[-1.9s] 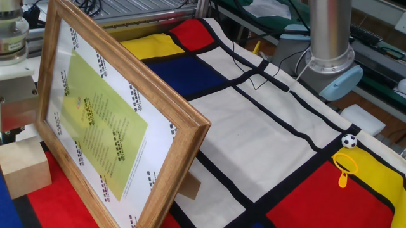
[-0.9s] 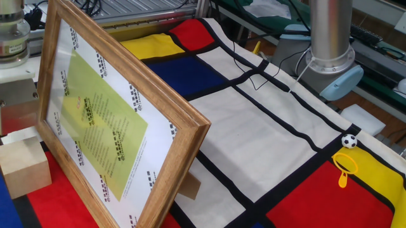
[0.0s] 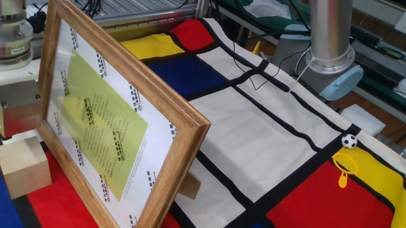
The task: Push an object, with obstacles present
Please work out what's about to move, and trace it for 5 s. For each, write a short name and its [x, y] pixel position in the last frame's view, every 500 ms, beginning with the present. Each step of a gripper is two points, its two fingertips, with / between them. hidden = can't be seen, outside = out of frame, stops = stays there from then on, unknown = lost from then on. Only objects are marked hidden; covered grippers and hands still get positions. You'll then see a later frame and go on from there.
wooden cube: [25, 168] [25, 168] [25, 168] [25, 168] [26, 168] [27, 170] [29, 173] [30, 175] [31, 176] stops
gripper: [6, 137]/[4, 134] [7, 140]/[6, 137] [8, 142]/[6, 140] [9, 145]/[7, 142] [13, 147]/[12, 145] [17, 150]/[15, 147] [20, 152]/[18, 150] [22, 154]/[20, 151] [26, 153]/[25, 150] [32, 154]/[30, 152] [31, 156]/[29, 153]

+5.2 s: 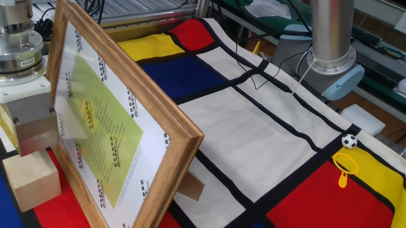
wooden cube: [32, 179] [32, 181] [32, 182] [33, 183] [34, 185] [35, 186] [35, 188] [36, 189] stops
wooden picture frame: [105, 127] [105, 128] [105, 129] [106, 129] [107, 131] [108, 132] [109, 133] stops
gripper: [30, 156]/[29, 153] [30, 157]/[29, 154] [31, 158]/[29, 155] [31, 160]/[29, 157] [31, 162]/[30, 159] [32, 164]/[31, 161] [32, 164]/[30, 161] [30, 162]/[28, 159] [31, 164]/[29, 161] [32, 167]/[30, 164] [33, 168]/[31, 166]

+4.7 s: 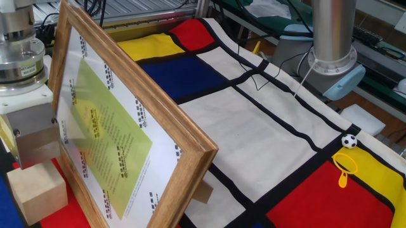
gripper: [32, 167]/[31, 165] [34, 169]/[32, 166] [33, 168]/[32, 165] [23, 155]/[21, 152] [11, 140]/[9, 137] [11, 143]/[9, 140] [19, 160]/[17, 157] [21, 163]/[18, 160] [19, 159]/[17, 157] stops

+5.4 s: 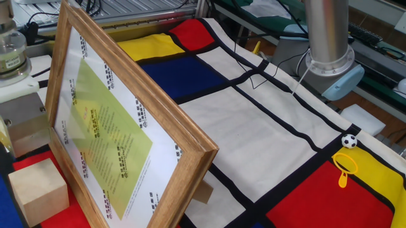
wooden cube: [39, 192] [39, 192] [39, 192] [39, 192] [40, 193] [42, 196] [45, 199] [49, 204] [52, 208] stops
gripper: [22, 157]/[20, 155] [29, 164]/[27, 161] [33, 170]/[31, 167] [33, 174]/[31, 171] [32, 175]/[30, 173] [34, 177]/[32, 175] [38, 181]/[36, 178] [41, 184]/[39, 182] [43, 187]/[42, 185] stops

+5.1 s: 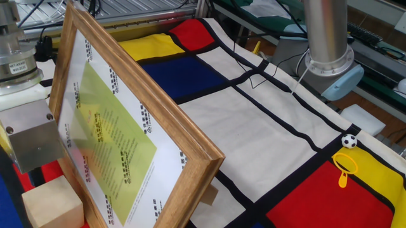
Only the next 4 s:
gripper: [44, 185]/[42, 182] [17, 151]/[14, 149] outside outside outside outside outside outside outside

